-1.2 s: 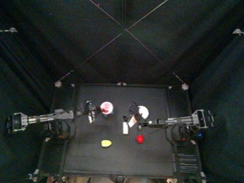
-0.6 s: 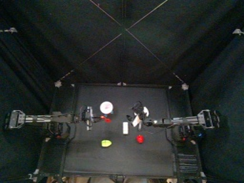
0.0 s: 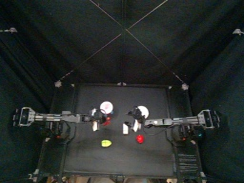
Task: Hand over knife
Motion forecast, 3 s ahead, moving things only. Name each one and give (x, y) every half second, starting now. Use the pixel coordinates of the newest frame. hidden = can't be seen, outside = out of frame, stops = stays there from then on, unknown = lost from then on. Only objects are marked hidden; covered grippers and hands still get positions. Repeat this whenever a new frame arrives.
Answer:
red knife: (107, 121) (111, 122) (111, 124) (111, 123) (112, 123) stops
robot's left gripper: (106, 121) (111, 122) (112, 124) stops
robot's right gripper: (127, 118) (123, 120) (118, 120) (116, 121) stops

